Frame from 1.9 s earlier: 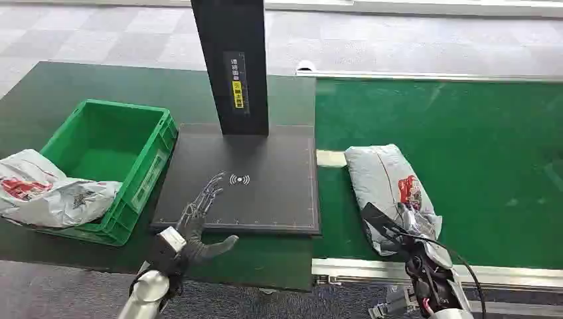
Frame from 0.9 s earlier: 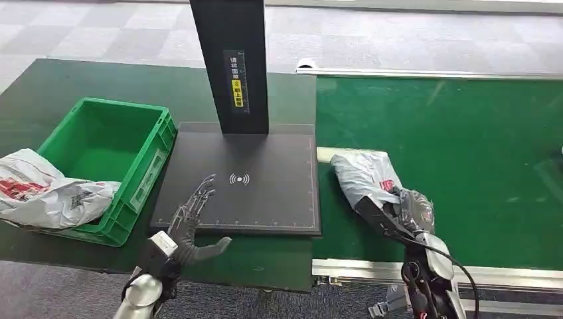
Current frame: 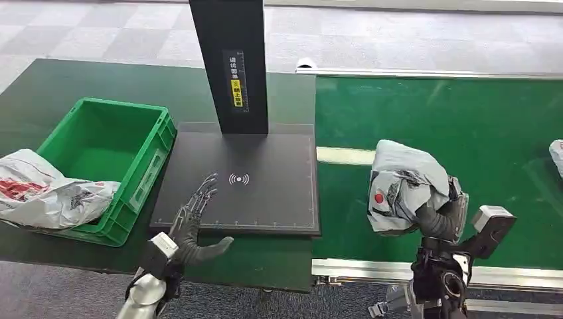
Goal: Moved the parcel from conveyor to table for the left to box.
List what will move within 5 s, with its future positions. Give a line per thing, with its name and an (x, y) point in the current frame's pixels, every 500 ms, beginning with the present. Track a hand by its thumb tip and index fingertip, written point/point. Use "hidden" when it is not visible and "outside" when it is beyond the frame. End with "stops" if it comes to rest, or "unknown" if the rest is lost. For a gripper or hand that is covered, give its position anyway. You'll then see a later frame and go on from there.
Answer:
small white plastic parcel: (408, 188) (508, 190) (517, 193) (469, 172) (328, 167) (314, 174) (300, 180) (252, 217) (229, 238) (231, 229) (251, 211)
large white parcel with panda print: (559, 159) (558, 167) (556, 173) hidden (554, 186) (551, 188) (548, 191) (546, 193) (543, 194) (540, 195) (537, 196)
left robot hand: (232, 239)/(217, 174) (230, 234)/(211, 171) (225, 228)/(202, 167) (212, 220)/(182, 159) (206, 220)/(177, 159) (206, 220)/(178, 159) (208, 220)/(182, 159) (212, 217)/(188, 155) (213, 217)/(188, 155) (208, 221)/(181, 159) (203, 224)/(175, 162)
right robot hand: (418, 208)/(435, 180) (526, 204)/(538, 178) (560, 222)/(559, 189) (484, 184)/(500, 162) (321, 177)/(319, 154) (292, 203)/(285, 185) (285, 218)/(272, 199) (245, 251)/(230, 240) (221, 254)/(198, 242) (236, 235)/(215, 214) (265, 215)/(253, 190)

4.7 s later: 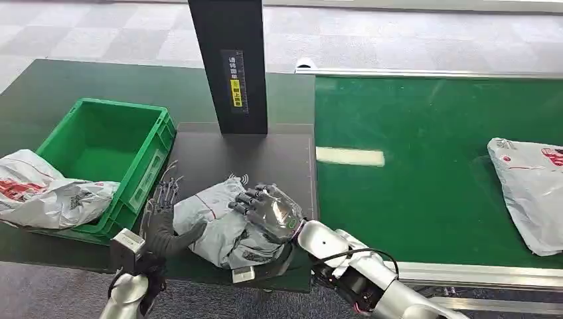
small white plastic parcel: (230, 224) (265, 202) (300, 181) (322, 168) (293, 191) (286, 198) (286, 200) stops
large white parcel with panda print: (538, 196) (535, 196) (532, 196) (529, 196) (524, 196) (519, 196) (514, 196) (509, 196) (504, 196) (498, 196) (491, 197)
left robot hand: (205, 223)/(177, 161) (202, 224)/(174, 163) (200, 225)/(172, 164) (198, 224)/(170, 163) (201, 217)/(173, 156) (200, 219)/(171, 160) (205, 226)/(178, 165) (220, 234)/(199, 170) (239, 234)/(224, 167) (263, 220)/(254, 153) (300, 203)/(309, 152)
right robot hand: (245, 228)/(230, 205) (279, 206)/(269, 179) (312, 184)/(308, 153) (331, 174)/(329, 143) (291, 216)/(278, 199) (277, 229)/(259, 197) (285, 228)/(272, 181) (315, 219)/(322, 165) (340, 212)/(363, 156) (358, 208)/(389, 158) (352, 214)/(383, 165)

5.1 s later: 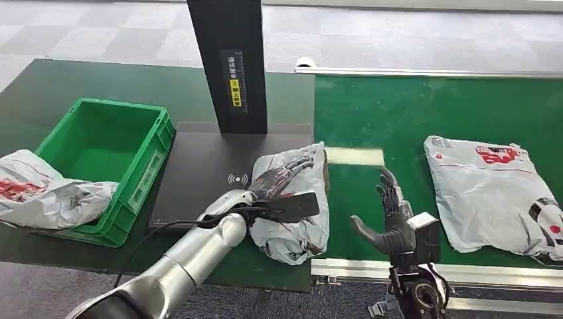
small white plastic parcel: (289, 204) (287, 209) (283, 212) (284, 210) (277, 190) (213, 131) (163, 86) (127, 101) (111, 133) (106, 144) (104, 145)
large white parcel with panda print: (490, 197) (484, 197) (479, 197) (474, 197) (468, 197) (462, 197) (456, 196) (448, 195) (440, 194) (434, 194) (429, 194)
left robot hand: (304, 204)/(311, 158) (298, 204)/(304, 165) (293, 203)/(295, 172) (290, 199)/(288, 170) (273, 180)/(268, 150) (205, 132)/(190, 94) (162, 85)/(149, 34) (136, 96)/(123, 50) (119, 131)/(101, 96) (110, 147)/(87, 119) (115, 144)/(85, 117)
right robot hand: (352, 217)/(383, 167) (346, 216)/(377, 166) (344, 216)/(374, 165) (347, 216)/(377, 166) (350, 216)/(381, 166) (353, 216)/(384, 167) (355, 218)/(386, 169) (354, 220)/(384, 171) (347, 220)/(376, 169) (340, 220)/(367, 169) (337, 223)/(364, 172)

